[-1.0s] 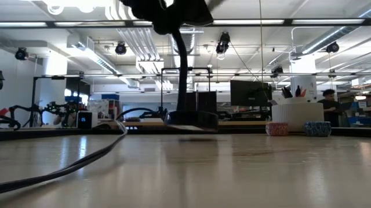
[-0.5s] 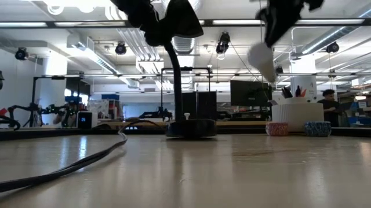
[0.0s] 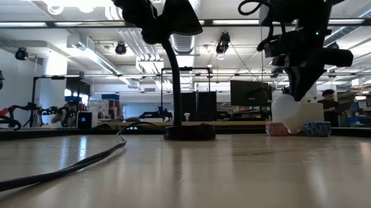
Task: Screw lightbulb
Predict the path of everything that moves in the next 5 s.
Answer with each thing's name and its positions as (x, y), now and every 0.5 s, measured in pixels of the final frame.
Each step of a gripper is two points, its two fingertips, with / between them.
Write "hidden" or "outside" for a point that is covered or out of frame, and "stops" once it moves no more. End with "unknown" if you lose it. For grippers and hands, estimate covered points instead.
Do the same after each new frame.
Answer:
white light bulb: (288, 113) (300, 124) (304, 125) (308, 125) (311, 126) (310, 126) (308, 126) (305, 127) (300, 128) (306, 127) (312, 127)
robot's left gripper: (169, 38)/(167, 38) (166, 42)/(163, 42) (155, 29)/(152, 25) (136, 0)/outside (118, 6)/outside (115, 18)/outside (108, 20)/outside (114, 35)/(104, 13) (111, 31)/(99, 7) (111, 34)/(102, 12) (99, 35)/(87, 9)
robot's right gripper: (295, 100)/(293, 99) (295, 99)/(289, 98) (248, 26)/(245, 28) outside outside outside outside outside (236, 10)/(236, 10) (264, 26)/(263, 26) (281, 27)/(281, 27)

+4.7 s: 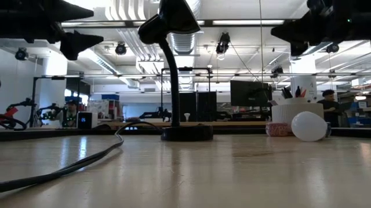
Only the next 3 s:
robot's left gripper: (106, 37)/(96, 14) (98, 40)/(89, 14) (95, 40)/(68, 16) (97, 47)/(73, 30) (99, 67)/(76, 56) (99, 81)/(75, 72) (98, 91)/(74, 85)
robot's right gripper: (269, 31)/(268, 32) (287, 33)/(287, 33) (286, 59)/(285, 59) (284, 73)/(284, 73) stops

